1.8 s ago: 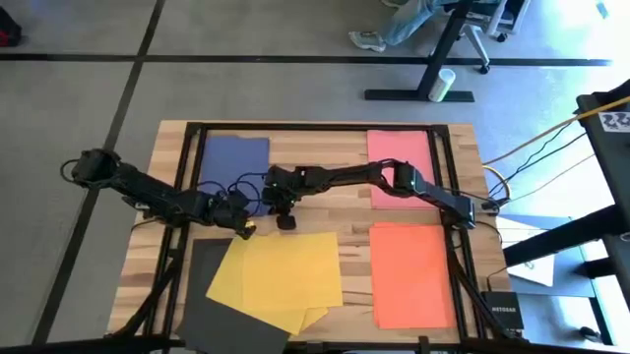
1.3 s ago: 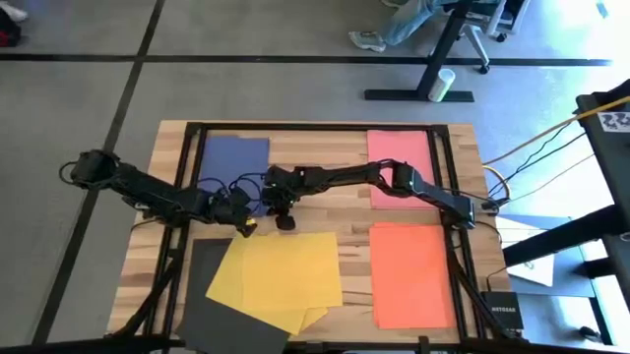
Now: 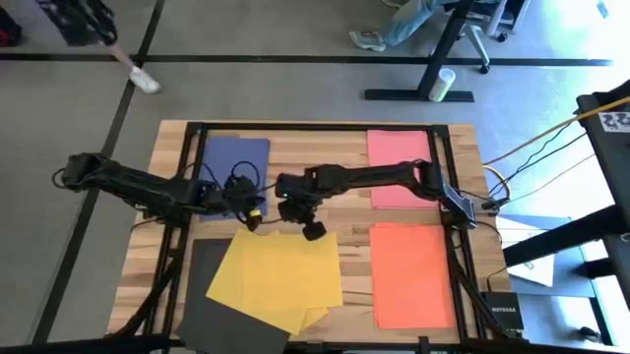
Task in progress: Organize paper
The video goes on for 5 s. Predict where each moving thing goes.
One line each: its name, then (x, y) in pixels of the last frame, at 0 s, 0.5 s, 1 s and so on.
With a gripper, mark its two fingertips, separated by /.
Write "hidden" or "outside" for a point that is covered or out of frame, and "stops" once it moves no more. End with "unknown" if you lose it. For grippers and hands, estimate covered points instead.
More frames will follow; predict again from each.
yellow paper sheet: (291, 270) (291, 270) (296, 253) (300, 236) (299, 231) (295, 228) (293, 222) (292, 218) (294, 209) (297, 202) (299, 202)
left gripper: (266, 199)/(265, 202) (271, 213)/(271, 216) (271, 215)/(271, 218) (272, 217)/(272, 220) (272, 218)/(272, 221) (272, 223)/(271, 226) (273, 229)/(272, 231) (276, 232)/(275, 235) (279, 231)/(278, 234) (280, 224)/(279, 227) (282, 221)/(281, 224)
right gripper: (285, 217)/(285, 220) (322, 236)/(323, 239) (327, 223)/(327, 226) (332, 210)/(332, 213) (348, 242)/(348, 245) (349, 225)/(349, 228) (348, 213)/(348, 216) (346, 207)/(346, 210) (342, 199)/(342, 202) stops

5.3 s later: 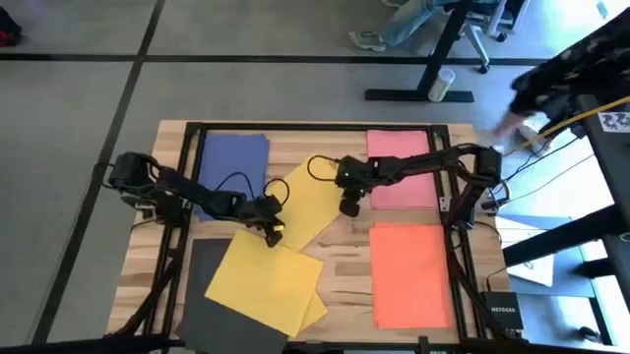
left gripper: (285, 223)/(283, 226) (286, 226)/(285, 229) (286, 226)/(285, 228) (291, 224)/(290, 227) (293, 212)/(292, 215) (285, 198)/(284, 201) (283, 198)/(281, 201) (283, 199)/(281, 202) (285, 198)/(283, 201) (292, 206)/(290, 209) (300, 222)/(298, 225)

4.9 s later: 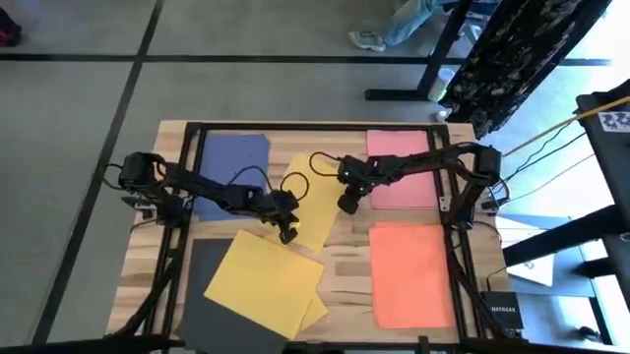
yellow paper sheet: (308, 201) (308, 200) (312, 188) (314, 178) (314, 177) (315, 177) (319, 179) stops
left gripper: (299, 219)/(297, 222) (302, 231)/(301, 234) (303, 238)/(302, 241) (304, 234)/(303, 237) (303, 225)/(302, 228) (289, 217)/(288, 220) (286, 203)/(285, 206) (291, 194)/(290, 197) (292, 200)/(291, 203) (291, 196)/(290, 199) (290, 193)/(289, 196)
right gripper: (345, 189)/(345, 192) (336, 198)/(336, 201) (336, 190)/(337, 193) (333, 185)/(337, 187) (325, 200)/(331, 202) (326, 216)/(332, 216) (334, 218)/(339, 218) (339, 220)/(344, 220) stops

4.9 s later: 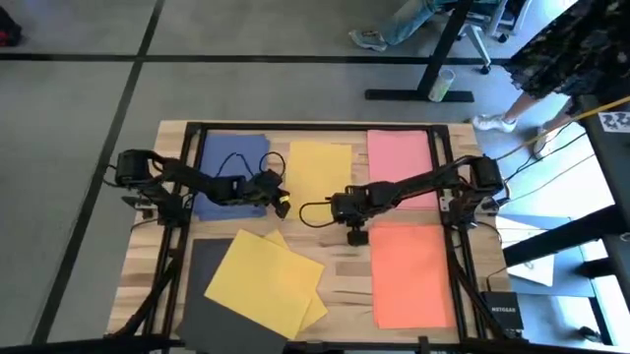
yellow paper sheet: (265, 282) (265, 282) (265, 282) (265, 282) (265, 282) (265, 282) (265, 283) (270, 271) (277, 256) (289, 236) (307, 204)
left gripper: (289, 193)/(288, 196) (291, 197)/(290, 200) (291, 206)/(290, 209) (293, 211)/(292, 214) (290, 223)/(289, 226) (289, 229)/(288, 231) (288, 229)/(287, 232) (290, 232)/(289, 235) stops
right gripper: (344, 218)/(348, 218) (342, 218)/(347, 218) (342, 218)/(346, 218) (337, 220)/(342, 221) (329, 242)/(333, 246) (320, 256)/(324, 260) (317, 264)/(319, 267) (313, 244)/(314, 247) (310, 217)/(310, 220) (317, 188)/(318, 191) (322, 153)/(323, 156)

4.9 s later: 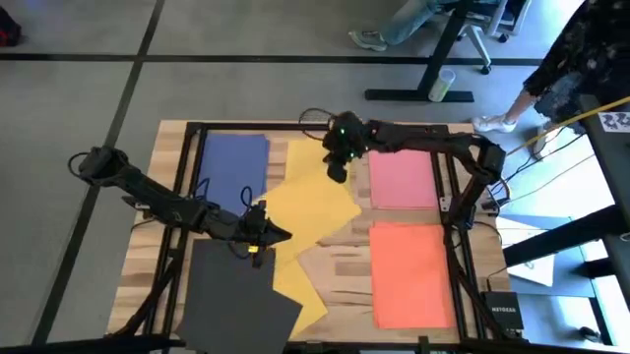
yellow paper sheet: (305, 211) (312, 173) stops
left gripper: (292, 235)/(291, 238) (292, 235)/(291, 238) (292, 232)/(291, 235) (292, 230)/(291, 233) (291, 227)/(290, 230) (290, 230)/(289, 233) (286, 235)/(285, 238) (283, 239)/(282, 242) (281, 248)/(280, 251) (279, 252)/(278, 255) (275, 252)/(273, 255)
right gripper: (323, 159)/(324, 162) (320, 130)/(322, 132) (312, 129)/(317, 130) (305, 127)/(311, 128) (297, 126)/(306, 126) (295, 169)/(303, 177) (293, 198)/(298, 215) (292, 208)/(297, 230) (292, 210)/(298, 233) (291, 212)/(298, 233) (292, 216)/(298, 235)

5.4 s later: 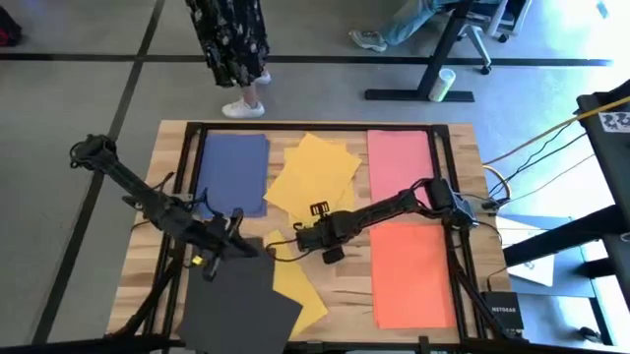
yellow paper sheet: (312, 178) (314, 182) (318, 186) stops
left gripper: (259, 253)/(257, 256) (275, 226)/(274, 229) (282, 228)/(282, 231) (285, 215)/(283, 218) (285, 206)/(283, 208) (283, 185)/(282, 188) (282, 173)/(282, 176) (284, 170)/(283, 173) (285, 168)/(284, 171) stops
right gripper: (296, 225)/(301, 239) (303, 225)/(307, 239) (309, 225)/(314, 239) (330, 234)/(334, 246) (329, 235)/(334, 248) (328, 195)/(330, 210) (349, 175)/(351, 185) (353, 164)/(355, 173) (351, 162)/(353, 170) stops

